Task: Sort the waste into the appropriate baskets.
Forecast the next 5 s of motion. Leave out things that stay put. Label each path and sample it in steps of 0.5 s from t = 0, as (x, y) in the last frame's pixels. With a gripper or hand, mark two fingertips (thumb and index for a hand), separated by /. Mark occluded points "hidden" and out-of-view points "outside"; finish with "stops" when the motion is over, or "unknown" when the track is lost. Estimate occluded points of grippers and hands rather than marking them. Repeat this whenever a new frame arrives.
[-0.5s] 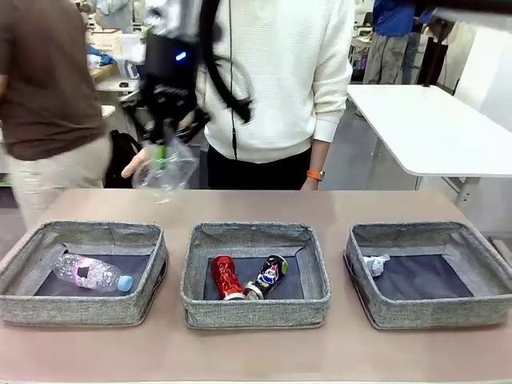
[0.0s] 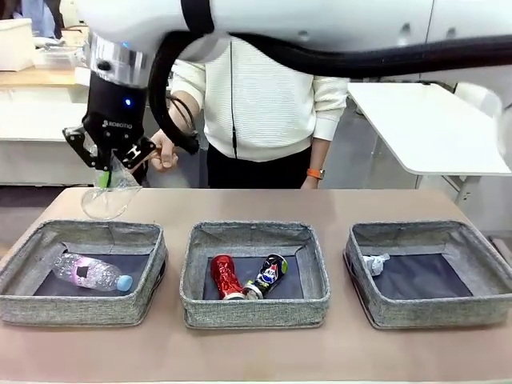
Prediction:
crumpled clear plastic cup: (110, 190) (106, 204) (102, 218) (96, 244) (90, 273) (88, 277) stops
hand on the left: (166, 166)/(155, 166) (167, 166)/(155, 167) (168, 166)/(155, 168) (168, 166)/(154, 169) (172, 169)/(158, 172) (195, 169)/(197, 175) (195, 187)/(192, 195) (188, 192)/(182, 202) (195, 191)/(191, 201) (208, 190)/(209, 199) (213, 185)/(214, 195)
hand on the right: (300, 197)/(304, 207) (300, 197)/(304, 207) (300, 197)/(304, 208) (299, 197)/(303, 208) (294, 196)/(299, 206) (281, 195)/(286, 205) (273, 194)/(278, 204) (275, 195)/(279, 205) (285, 194)/(290, 204) (301, 191)/(306, 203) (300, 193)/(305, 203)
robot's left gripper: outside outside outside outside outside outside outside outside outside (68, 141)/(84, 192) (82, 154)/(99, 201)
robot's right gripper: (107, 189)/(106, 189) (102, 225)/(101, 225) (98, 222)/(94, 224) (101, 219)/(85, 225) (108, 212)/(72, 224) (109, 176)/(63, 173) (177, 162)/(144, 140) (209, 180)/(195, 152) (244, 148)/(239, 112) (360, 161)/(371, 115) (418, 221)/(427, 174)

